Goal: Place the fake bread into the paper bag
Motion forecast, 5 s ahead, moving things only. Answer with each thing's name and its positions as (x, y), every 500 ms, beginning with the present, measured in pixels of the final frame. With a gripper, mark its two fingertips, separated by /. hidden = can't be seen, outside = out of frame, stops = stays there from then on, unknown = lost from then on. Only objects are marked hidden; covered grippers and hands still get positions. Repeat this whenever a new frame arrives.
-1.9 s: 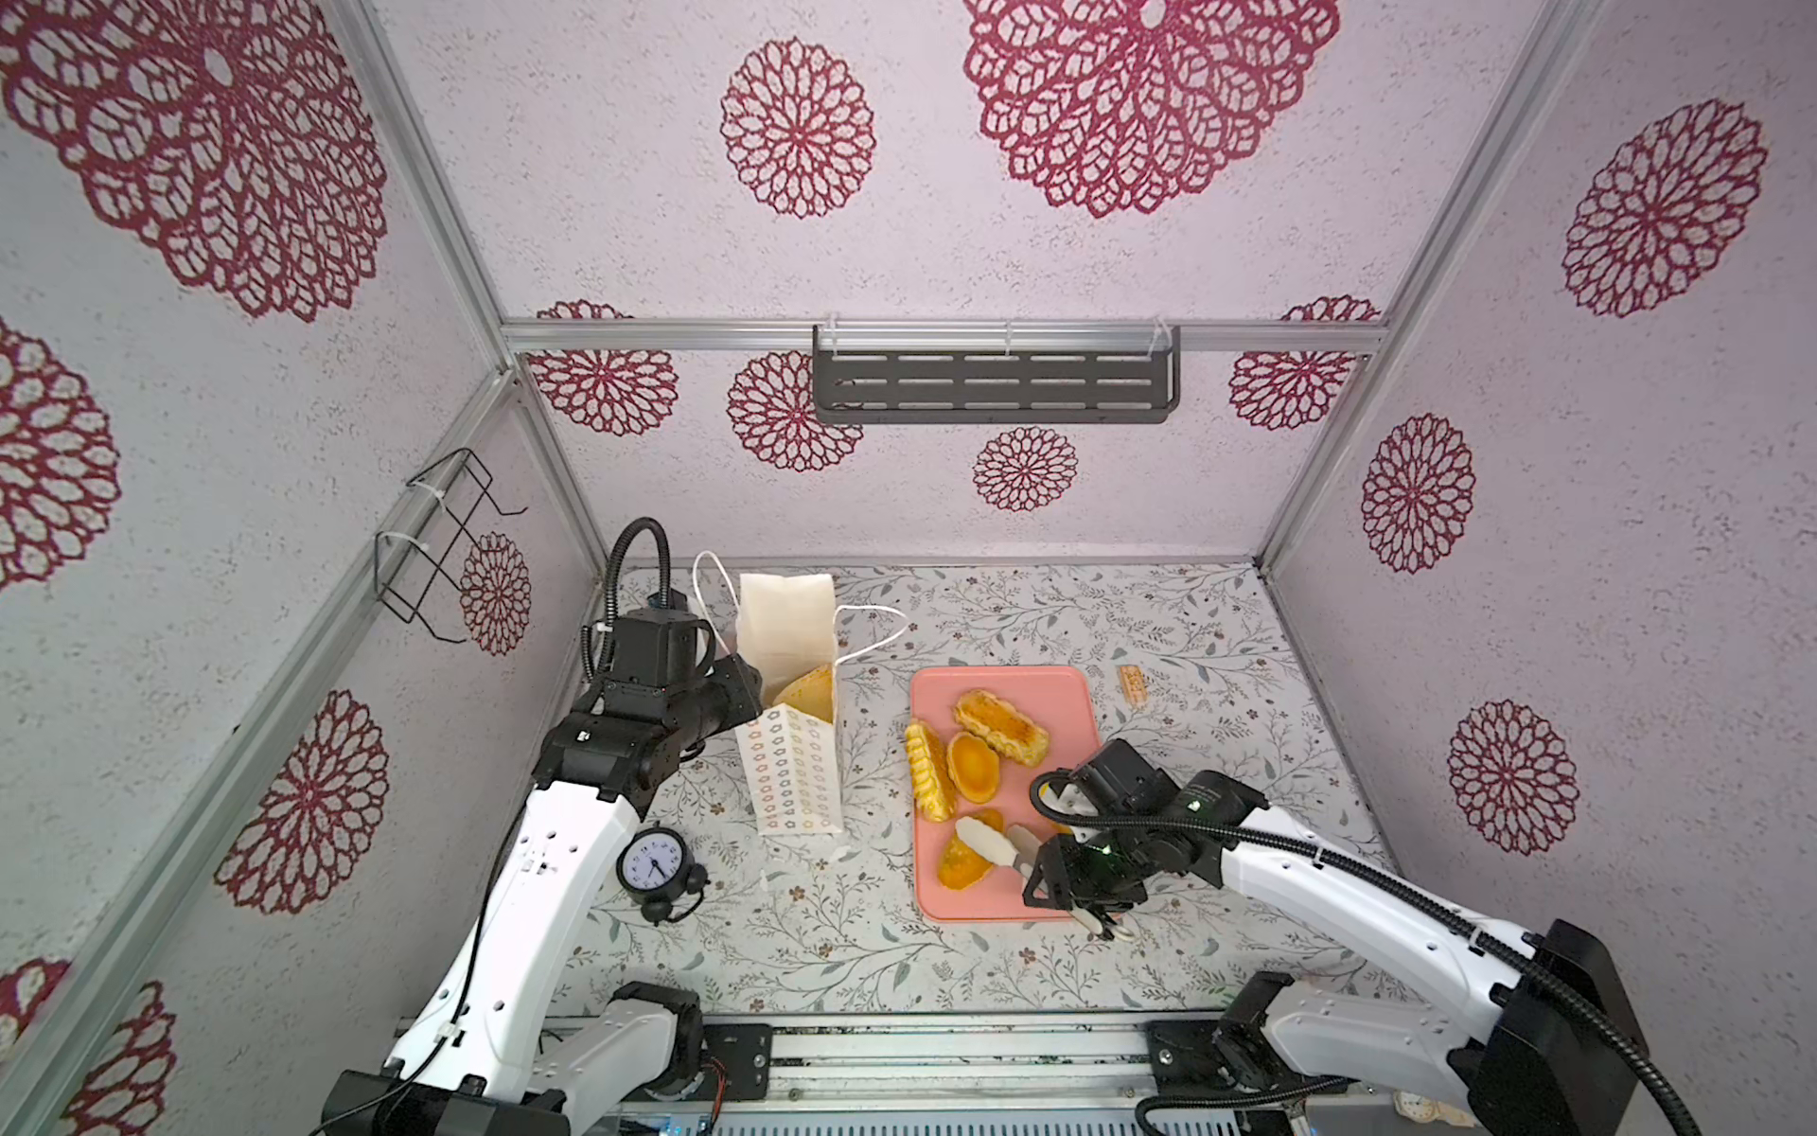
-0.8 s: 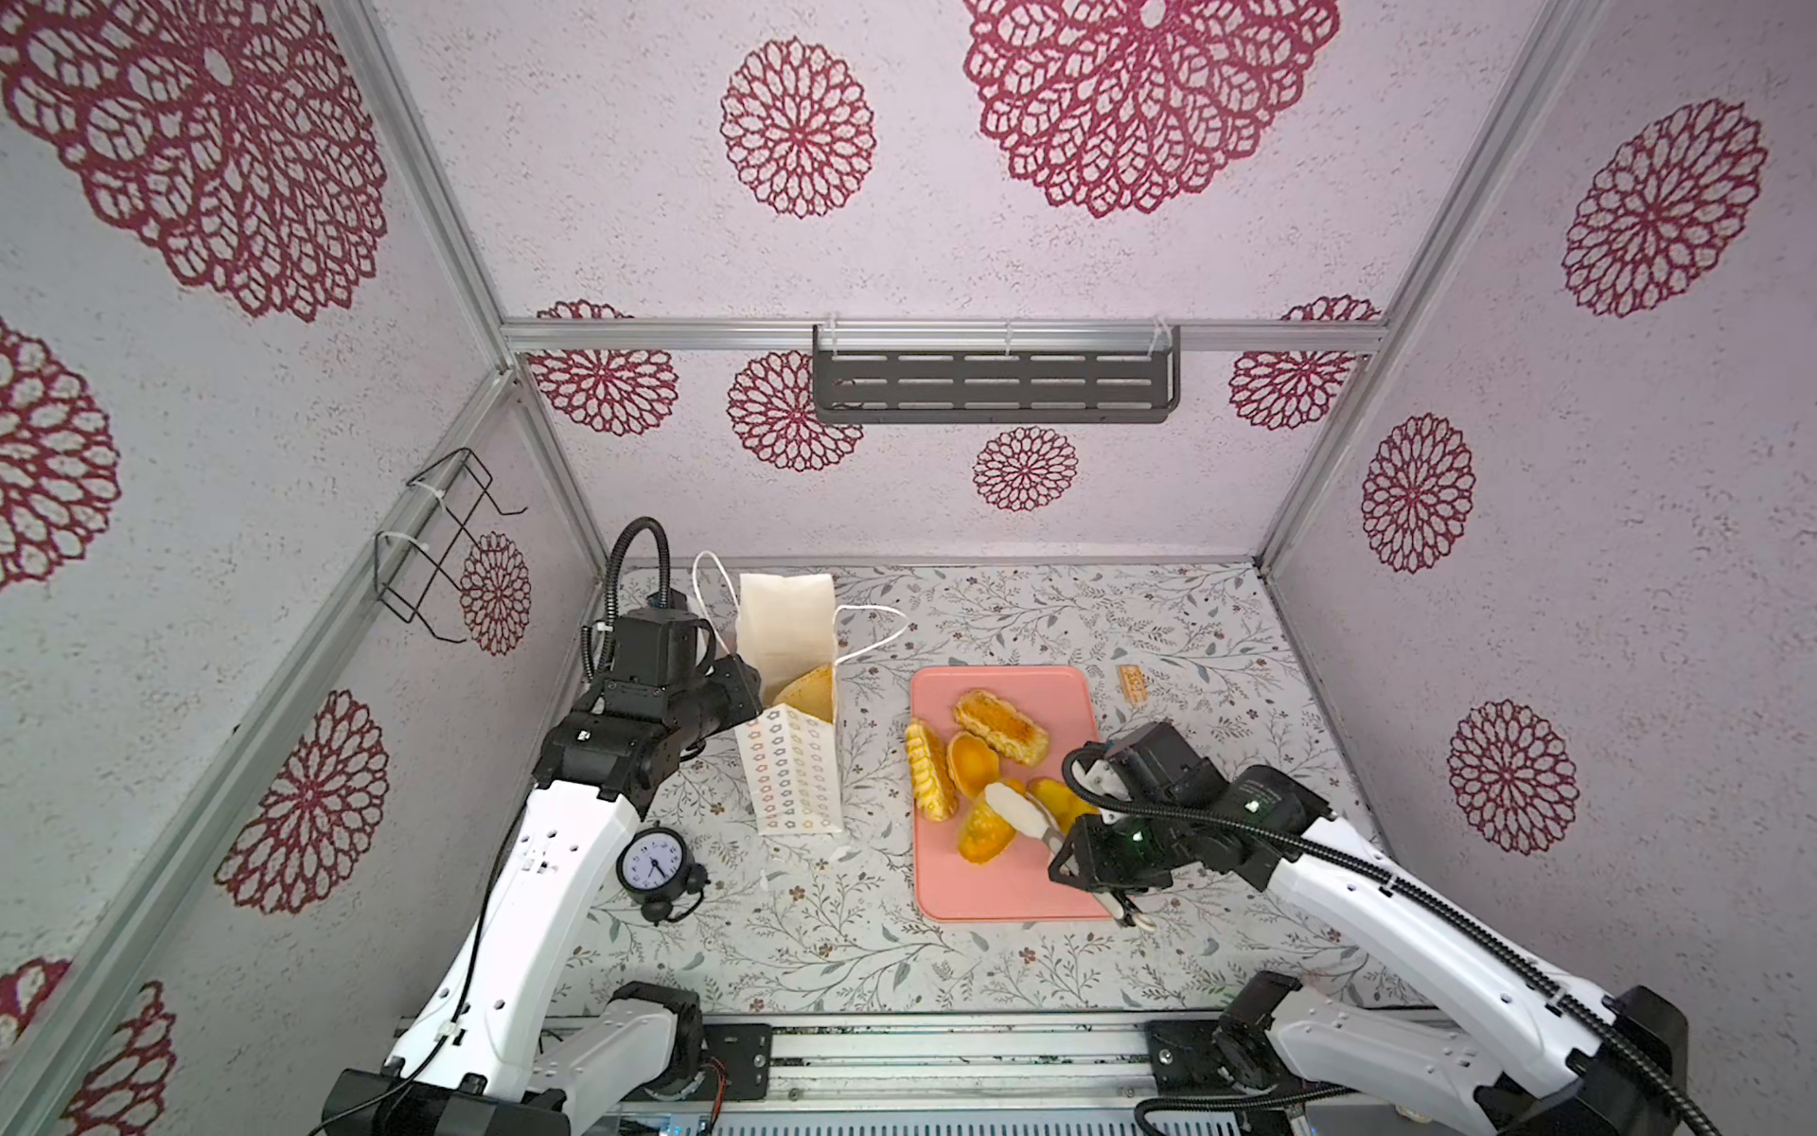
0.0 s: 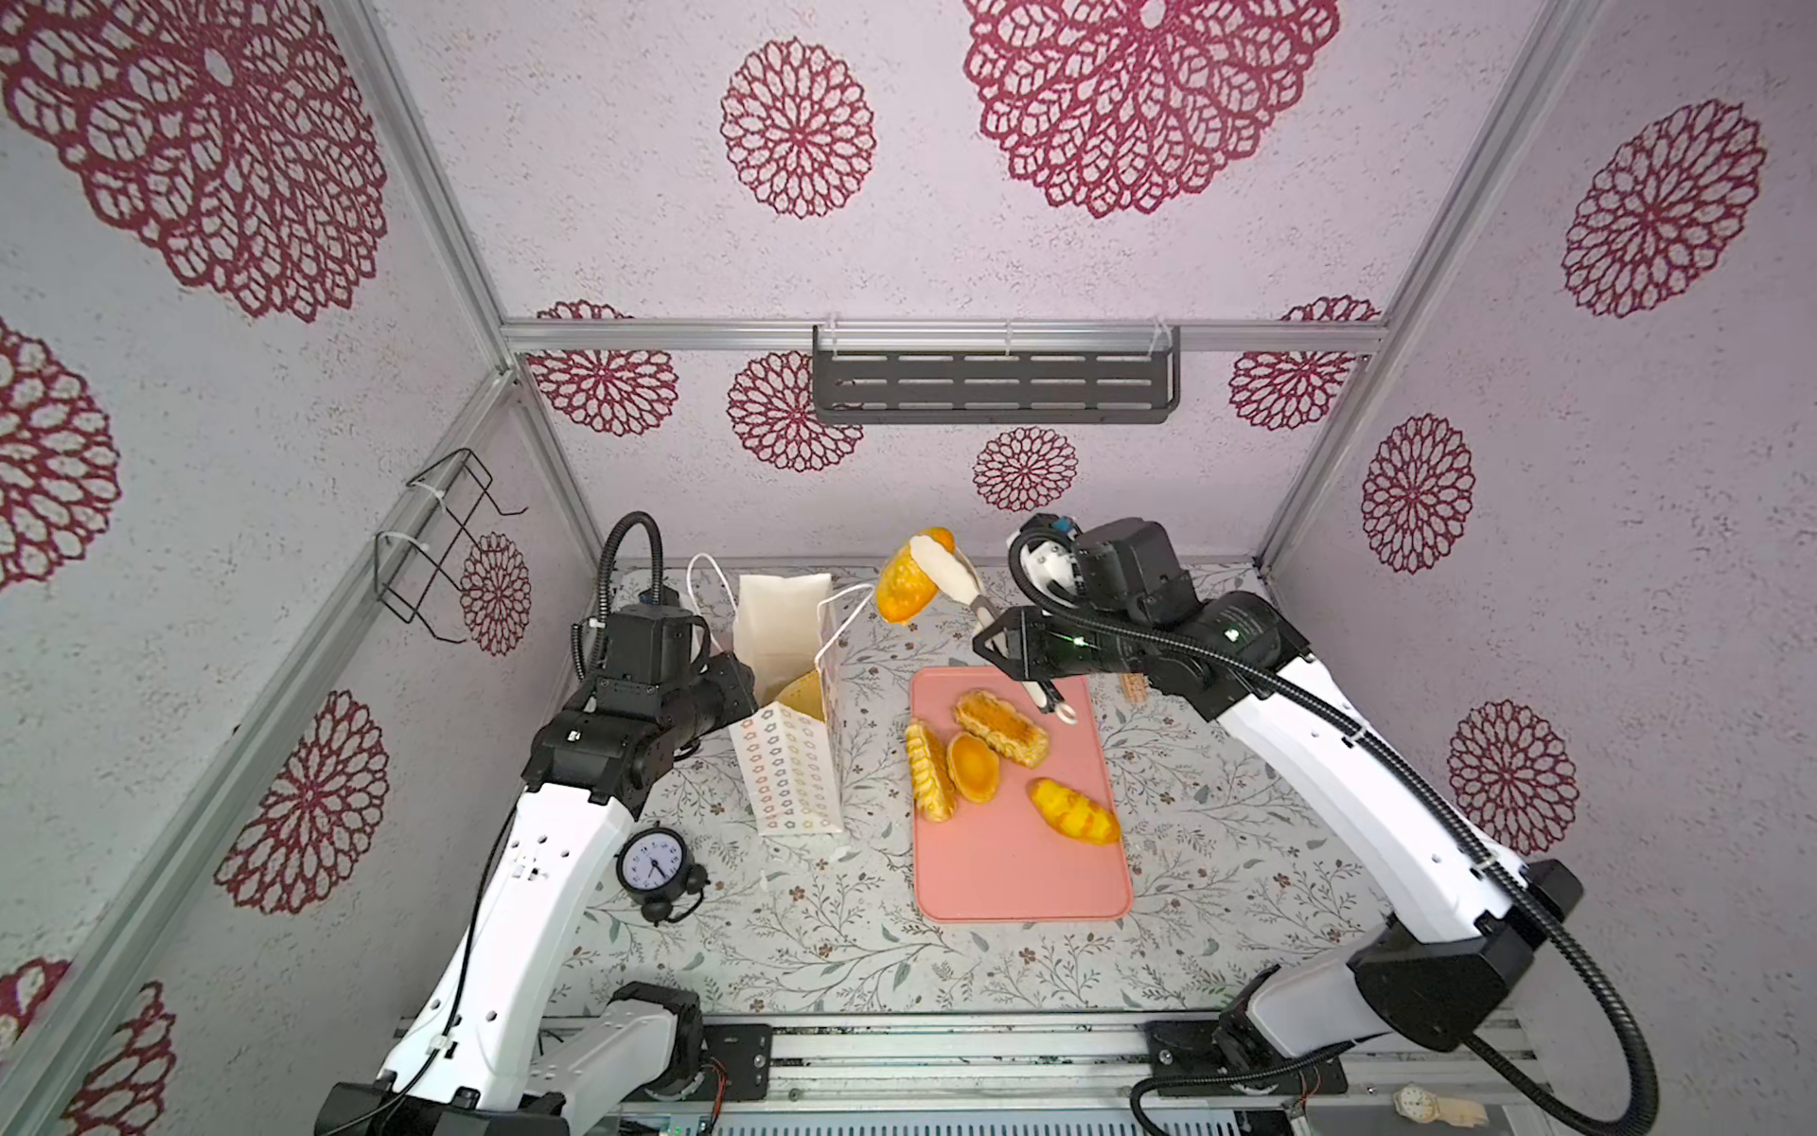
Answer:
oval golden bread roll: (911, 574) (892, 541) (843, 509) (806, 567) (803, 690) stops
white-tipped tongs: (988, 622) (964, 594) (922, 565) (884, 608) (866, 650) (897, 616) (1101, 693) (1073, 758) (1040, 770) (992, 779) (974, 807)
robot's right gripper: (974, 645)/(990, 644) (940, 608)/(959, 604) (958, 565)/(977, 561) (864, 653)/(882, 646) (860, 674)/(891, 659) (890, 638)/(922, 624) (1080, 706)/(1114, 703) (1070, 778)/(1103, 775) (1037, 790)/(1069, 787) (974, 798)/(1005, 791) (962, 835)/(995, 826)

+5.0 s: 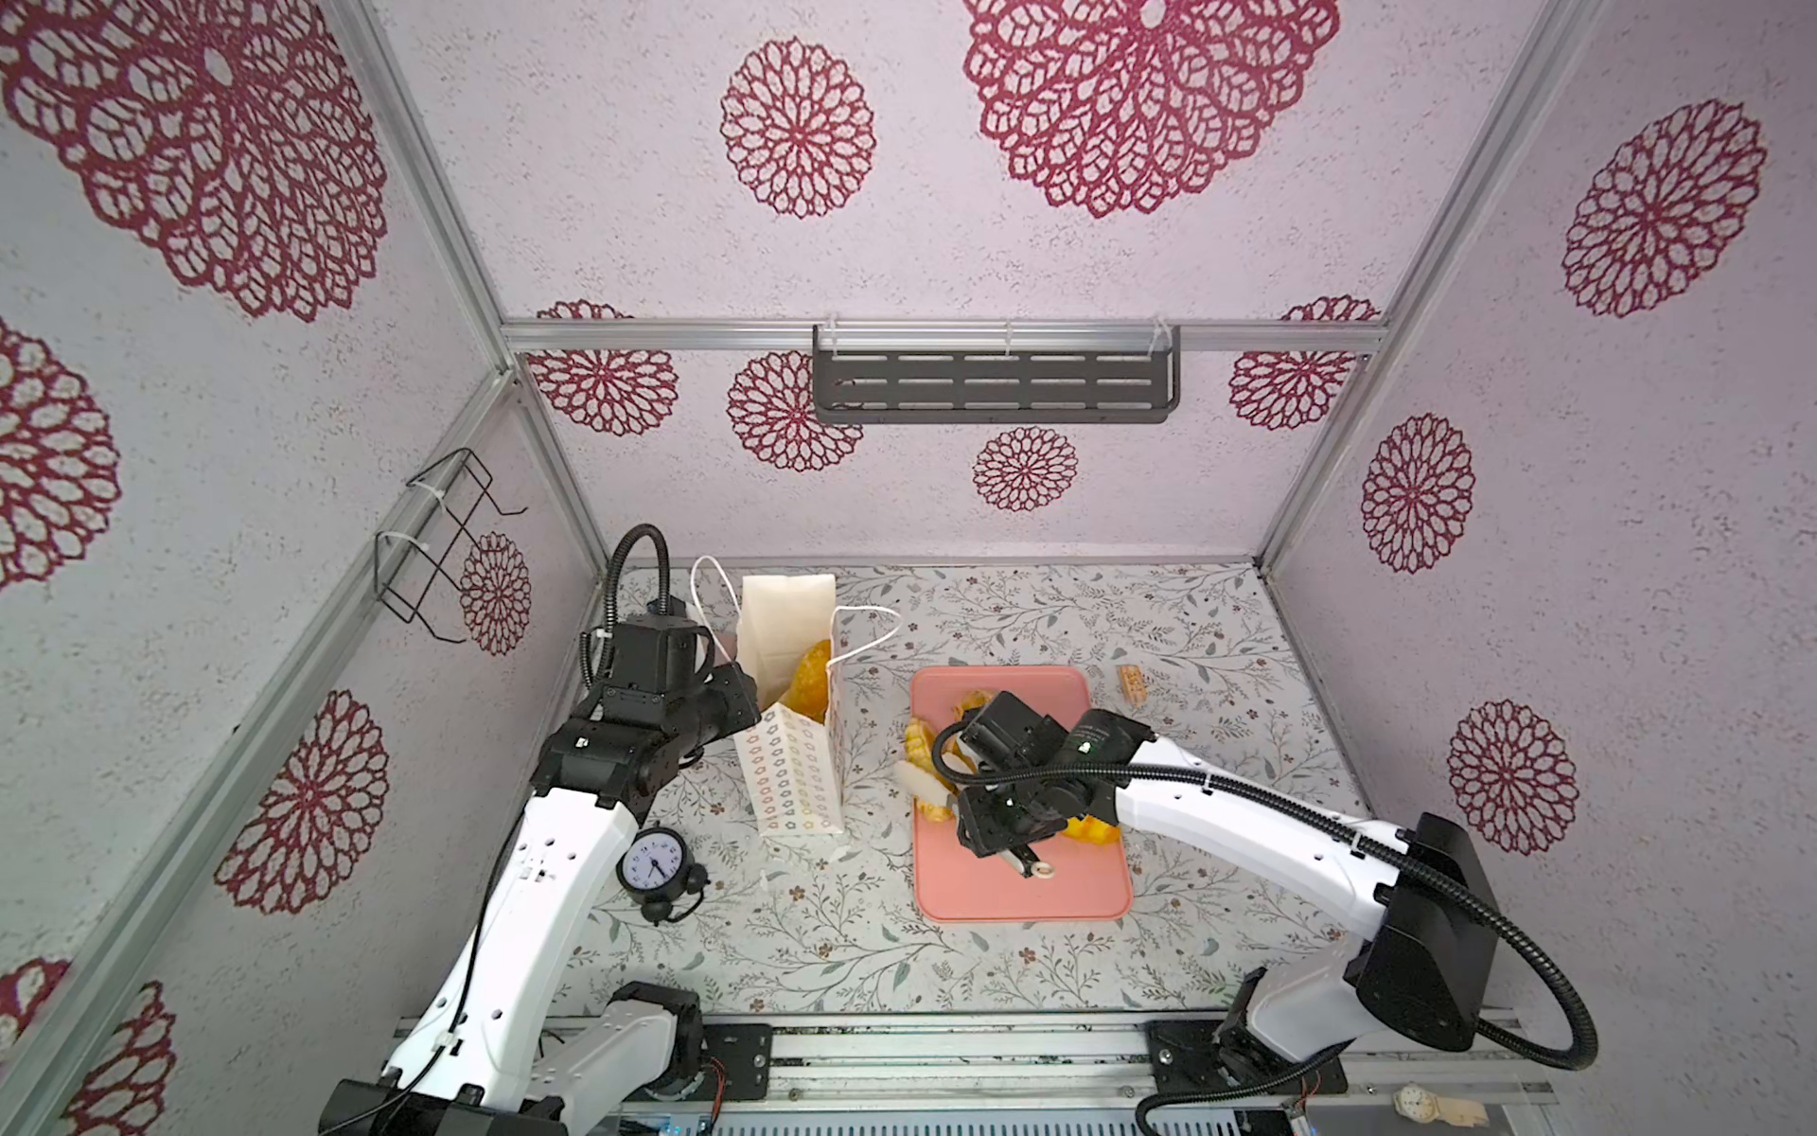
long ridged bread stick: (926, 770) (926, 770) (926, 769) (935, 762) (953, 739) (950, 678) (911, 564) (815, 563) (781, 607) (775, 652) (775, 699)
white-tipped tongs: (974, 809) (974, 821) (980, 830) (992, 834) (1010, 820) (1010, 772) (981, 680) (898, 672) (869, 705) (872, 701) (893, 689)
robot's right gripper: (962, 838)/(996, 829) (961, 853)/(994, 842) (964, 862)/(999, 850) (986, 858)/(1004, 852) (1000, 844)/(1017, 840) (1016, 789)/(1034, 787) (975, 694)/(992, 691) (884, 687)/(901, 682) (859, 727)/(875, 720) (856, 725)/(883, 713) (864, 712)/(889, 701)

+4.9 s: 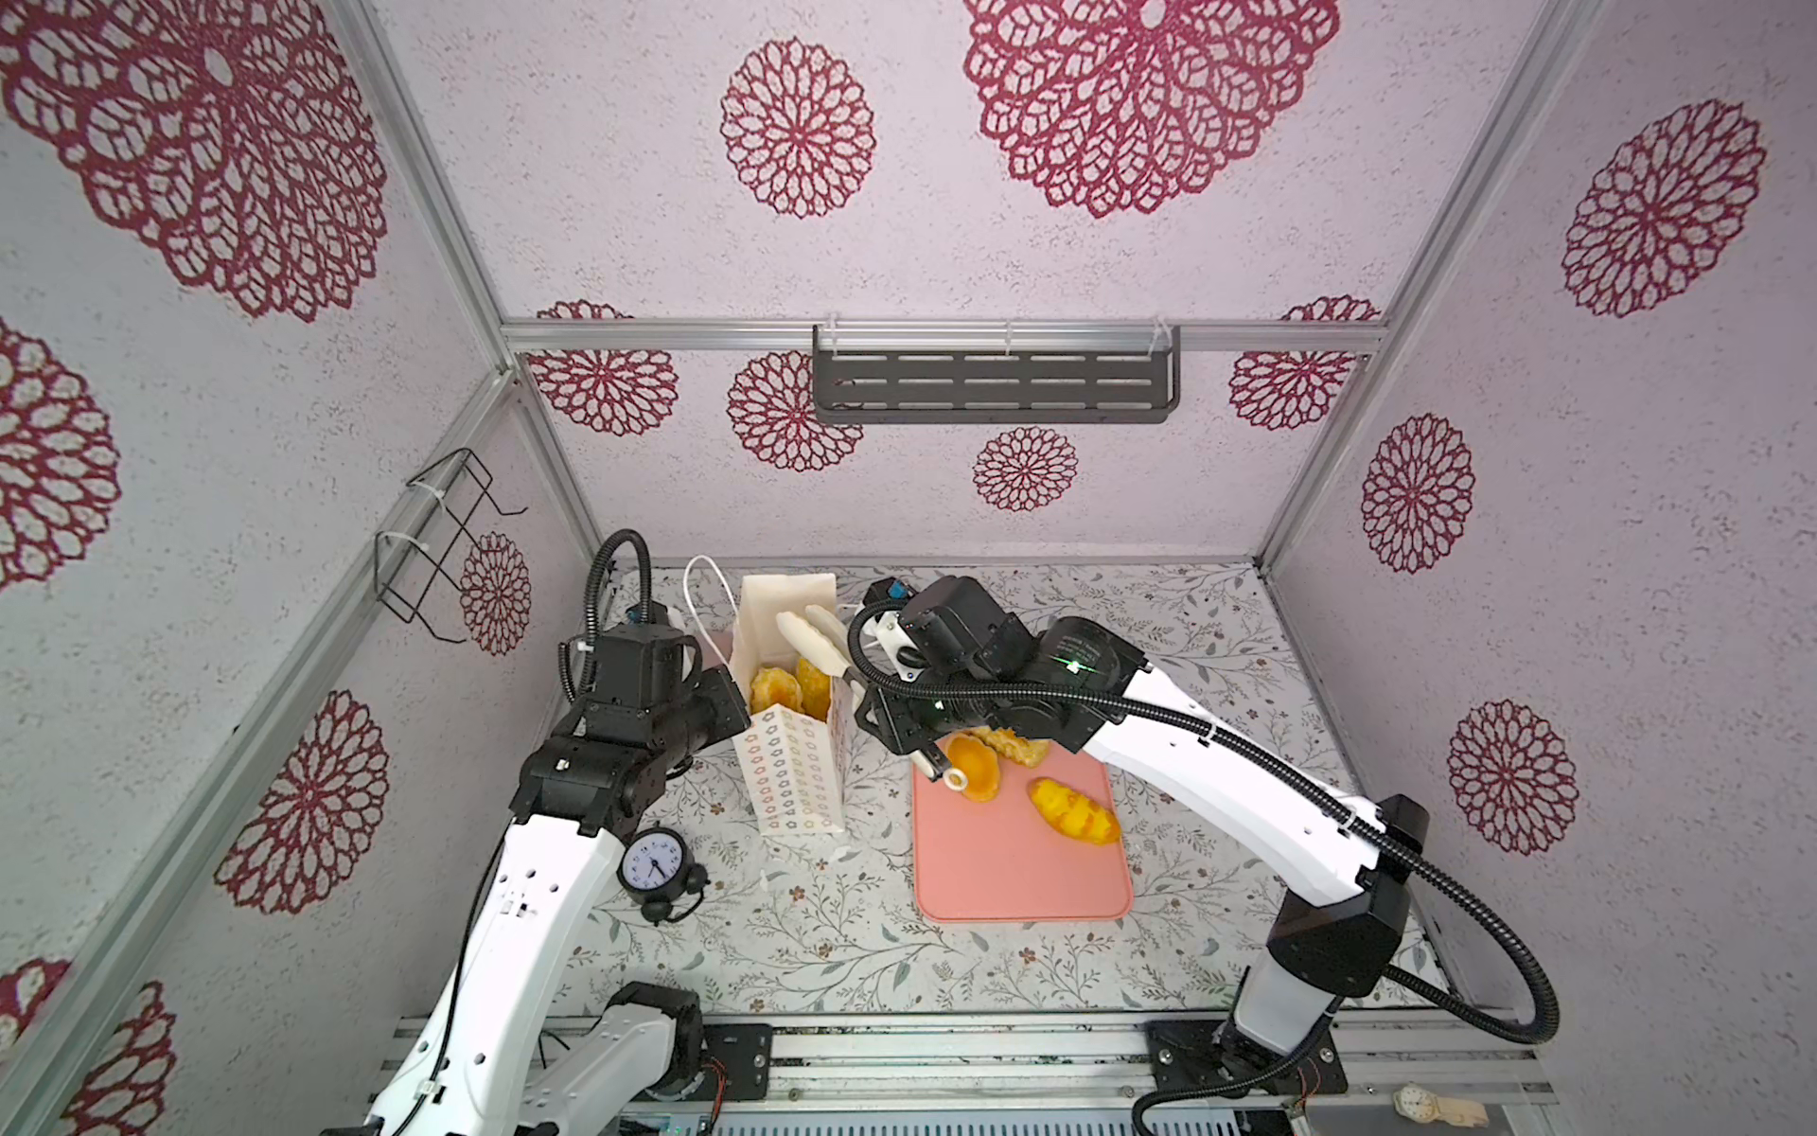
round orange tart: (974, 767) (974, 767) (974, 767) (974, 767) (974, 767) (970, 762) (967, 727) (966, 635) (844, 561) (796, 578) (789, 603)
white-tipped tongs: (872, 696) (1031, 648) (1062, 770) (1051, 823) (1042, 829) (1024, 811) (1019, 774) (1026, 703) (915, 634) (868, 643) (862, 662)
robot's right gripper: (861, 716)/(886, 705) (1008, 663)/(1034, 658) (1049, 807)/(1074, 803) (1035, 857)/(1067, 851) (1026, 861)/(1062, 855) (1007, 836)/(1042, 827) (1011, 823)/(1033, 817) (1022, 755)/(1042, 751) (898, 614)/(918, 607) (863, 667)/(884, 658) (853, 687)/(884, 673)

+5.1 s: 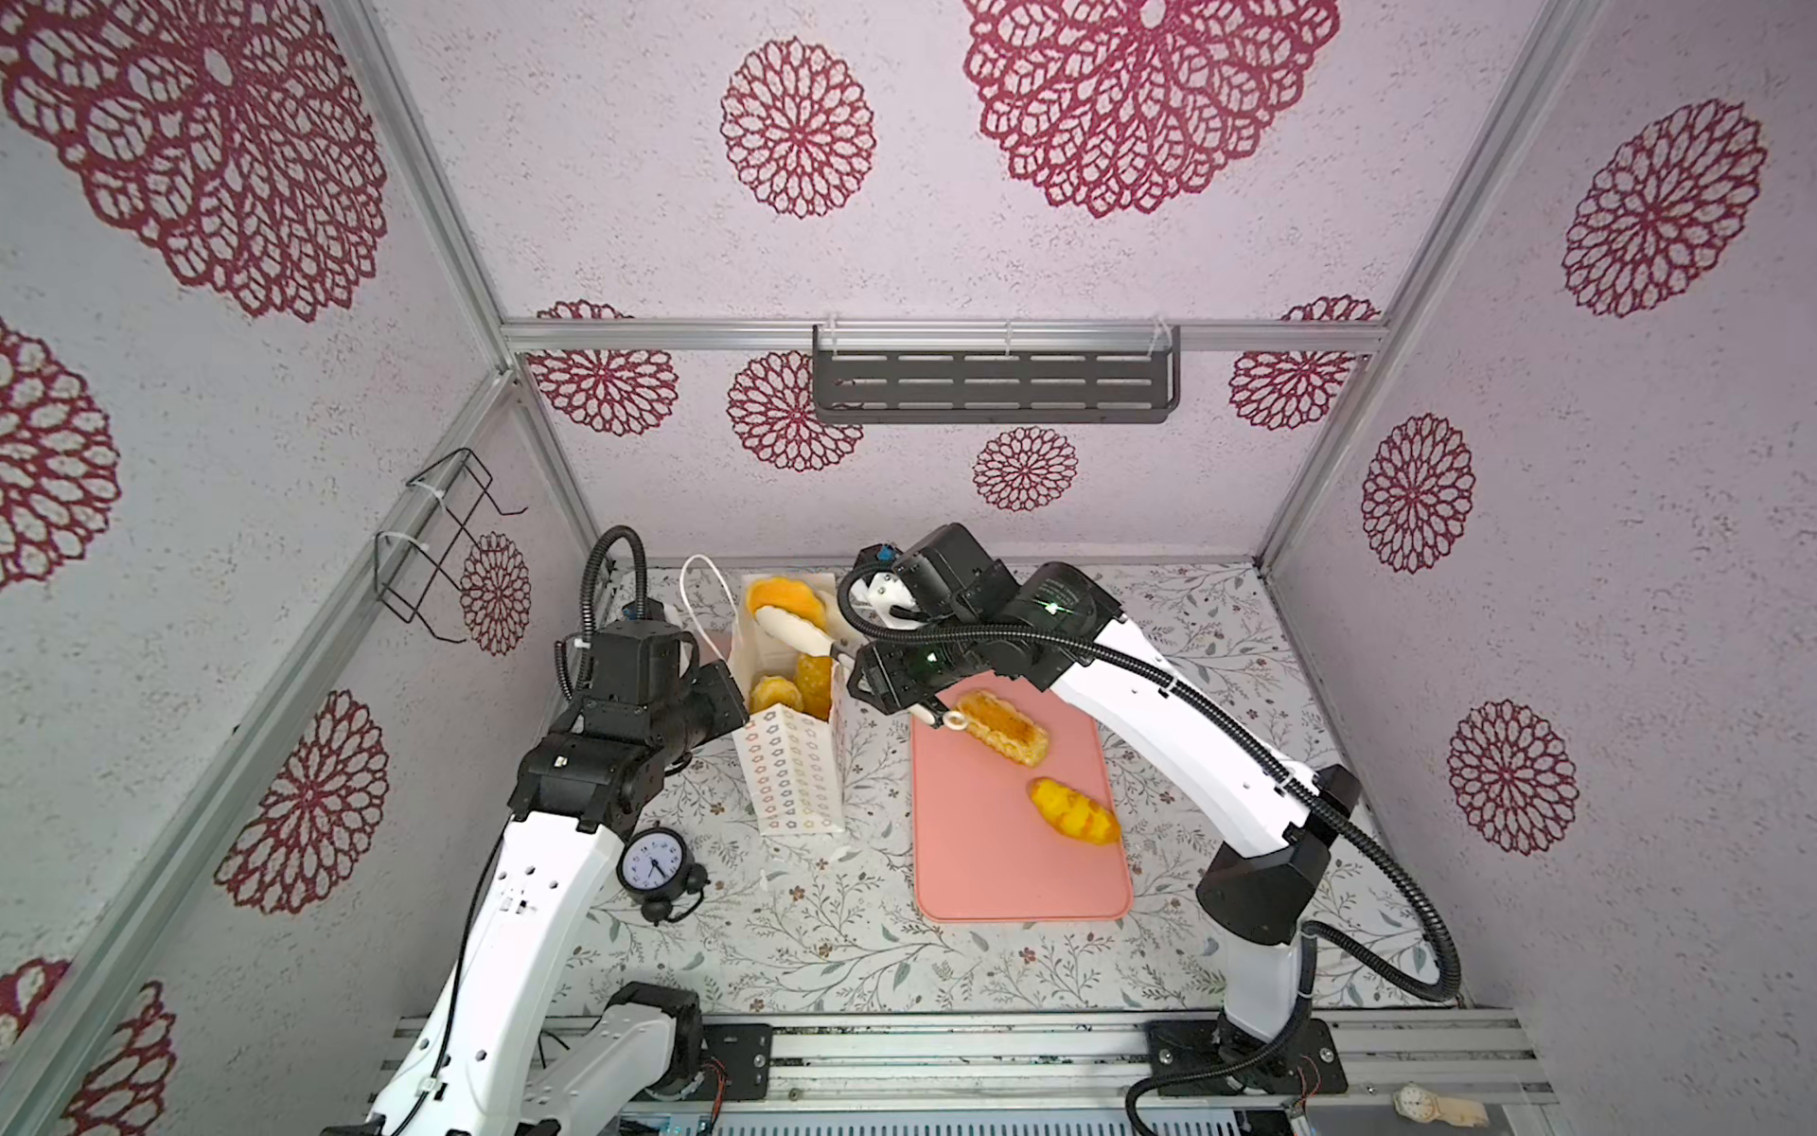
round orange tart: (786, 608) (791, 674) (780, 697) (769, 704) stops
rectangular toasted pastry: (999, 727) (999, 727) (999, 727) (999, 727) (999, 727) (999, 727) (995, 727) (989, 727) (988, 722) (988, 658) (884, 588)
white-tipped tongs: (860, 665) (898, 643) (1009, 696) (1091, 743) (1075, 741) (1061, 739) (1057, 741) (1045, 750) (1044, 753) (1047, 700) (966, 656)
robot's right gripper: (853, 688)/(886, 673) (867, 670)/(900, 655) (1075, 679)/(1110, 677) (1074, 761)/(1108, 763) (1056, 752)/(1092, 754) (1050, 764)/(1085, 766) (1047, 768)/(1080, 771) (1036, 779)/(1067, 781) (1037, 780)/(1060, 781) (1042, 739)/(1061, 740) (985, 621)/(1002, 617)

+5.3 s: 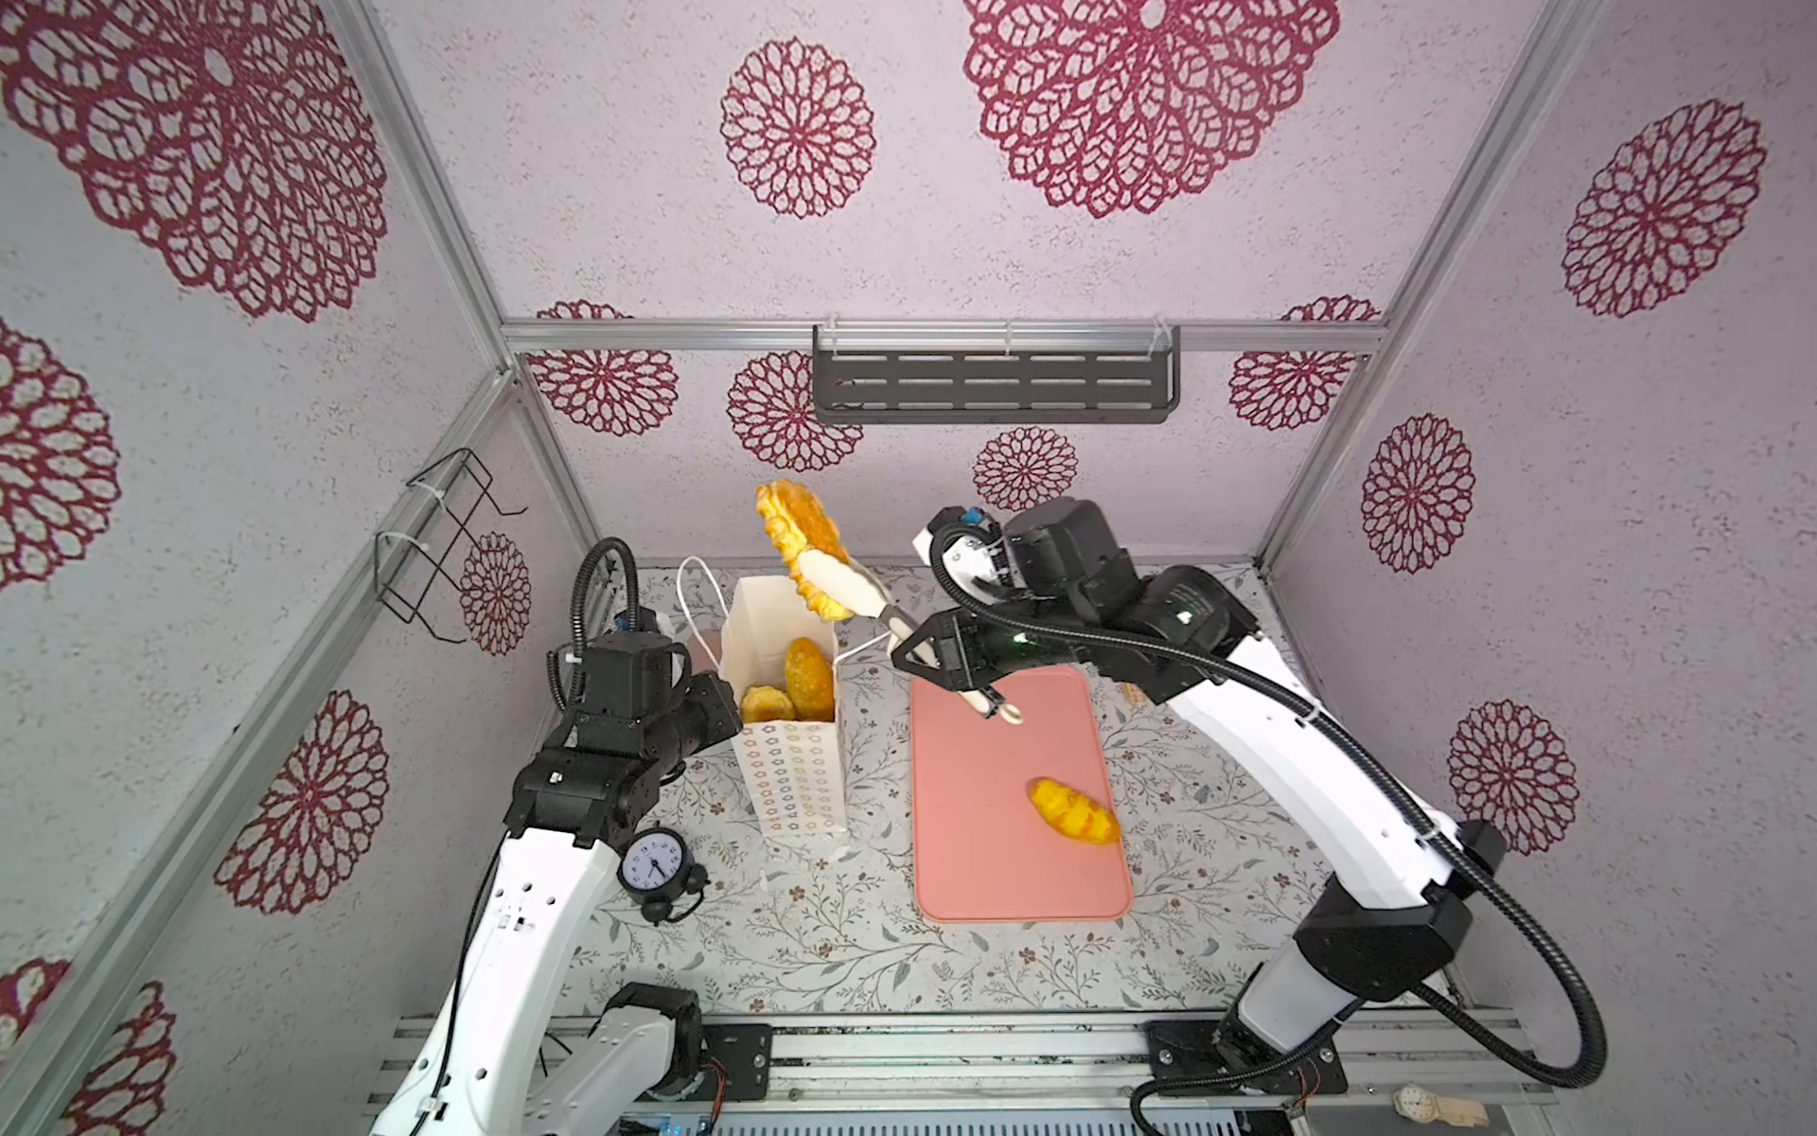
rectangular toasted pastry: (806, 548) (778, 599) (778, 639) (778, 679) stops
yellow croissant: (1070, 809) (1070, 809) (1070, 809) (1070, 809) (1070, 809) (1072, 803) (1074, 794) (1076, 786) (1076, 784) (1076, 784) (1069, 763)
white-tipped tongs: (906, 633) (872, 667) (873, 667) (875, 667) (1038, 705) (1079, 740) (1077, 766) (1074, 793) (1083, 802) (1095, 808) (1101, 796)
robot's right gripper: (896, 657)/(914, 651) (861, 693)/(882, 685) (858, 696)/(889, 685) (862, 691)/(893, 680) (1009, 704)/(1043, 698) (1107, 877)/(1141, 880) (1101, 920)/(1133, 922) (1067, 848)/(1098, 848) (1080, 788)/(1112, 788) (1104, 836)/(1142, 836) (1098, 840)/(1138, 839)

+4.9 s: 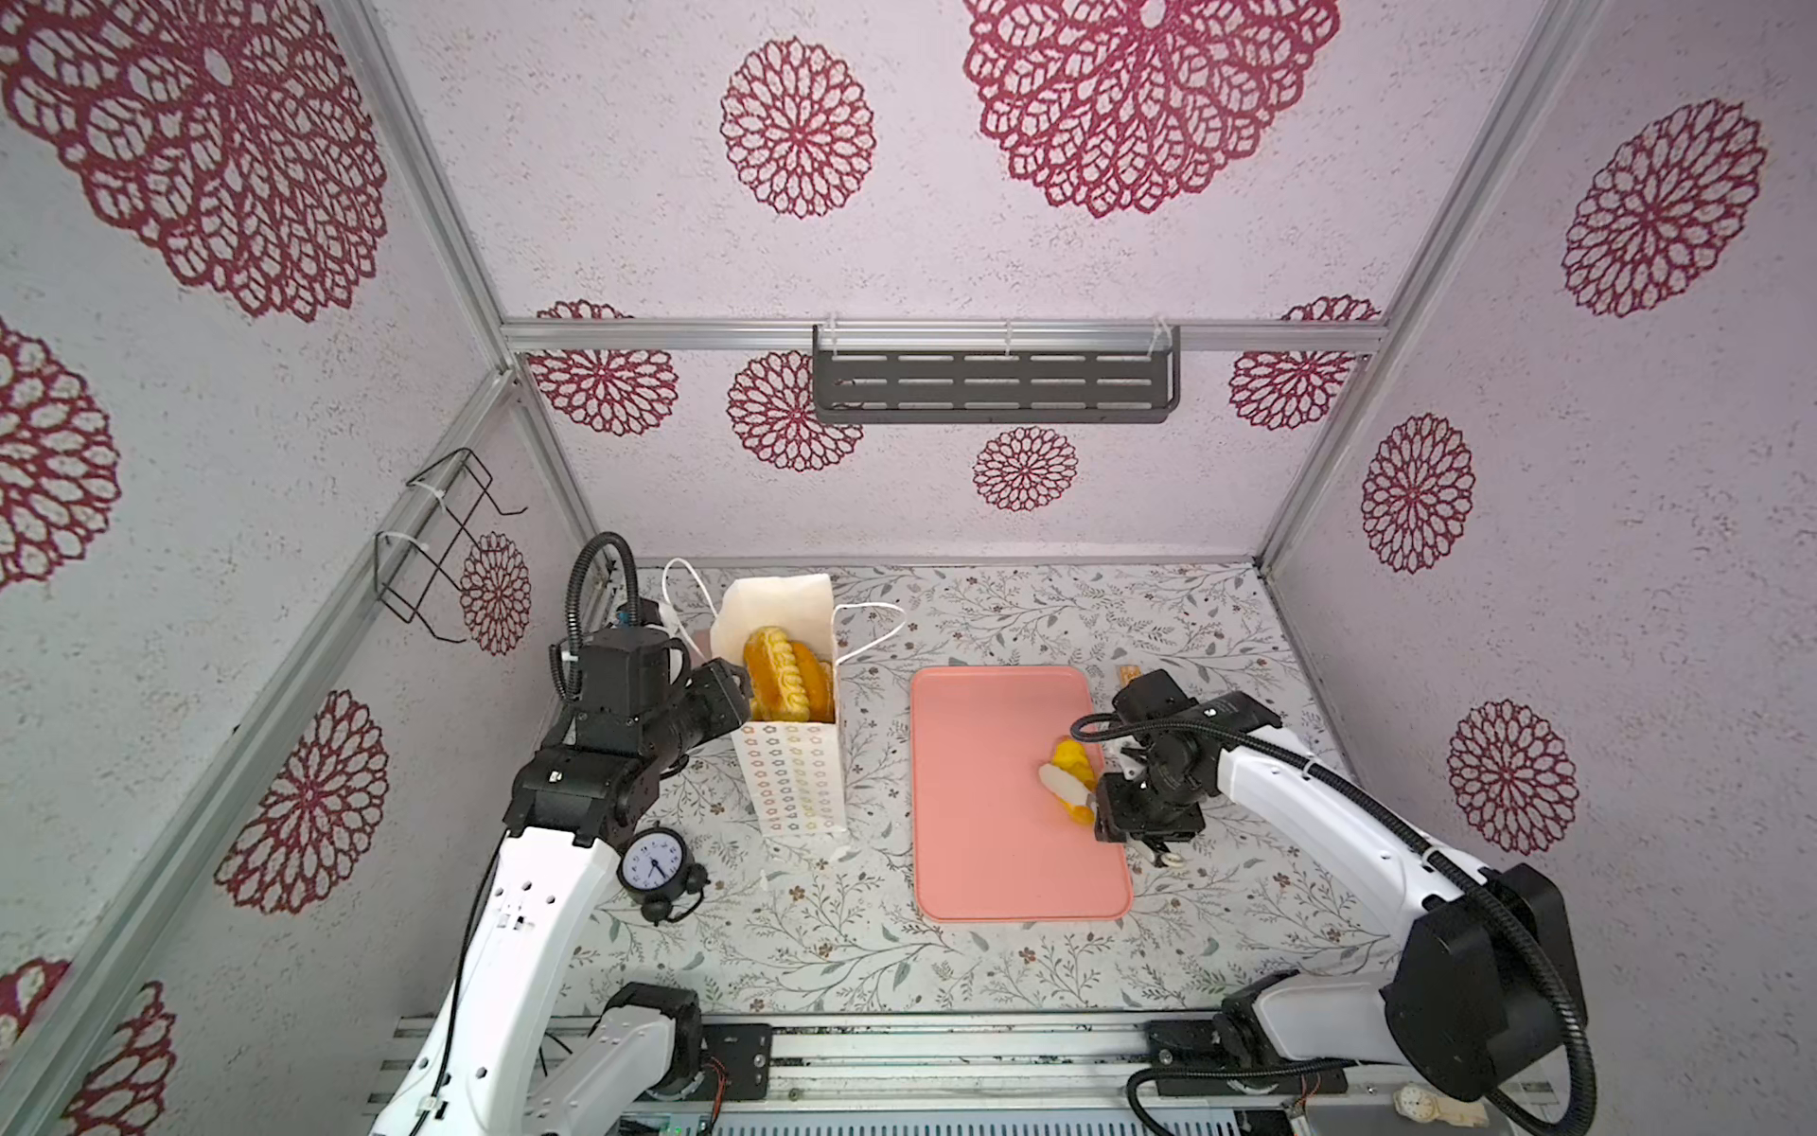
yellow croissant: (1076, 784) (1042, 680) (1008, 577) (922, 623) (836, 669) (750, 716) stops
white-tipped tongs: (1104, 812) (1087, 733) (1070, 653) (1013, 646) (955, 638) (897, 630) (1159, 663) (1206, 765) stops
robot's left gripper: (713, 689)/(745, 675) (713, 690)/(745, 676) (709, 692)/(739, 677) (695, 705)/(724, 692) (682, 709)/(715, 694) (636, 714)/(679, 693) (612, 787)/(656, 745) (626, 770)/(665, 726) (606, 767)/(656, 714) (538, 740)/(604, 684) (554, 756)/(619, 710)
robot's right gripper: (1099, 837)/(1139, 837) (1107, 835)/(1129, 834) (1054, 671)/(1072, 669) (882, 675)/(898, 669) (852, 689)/(883, 677) (884, 652)/(912, 643) (1186, 683)/(1215, 693) (1184, 775)/(1220, 789) (1171, 771)/(1240, 801) (1228, 675)/(1303, 712) (1244, 705)/(1320, 735)

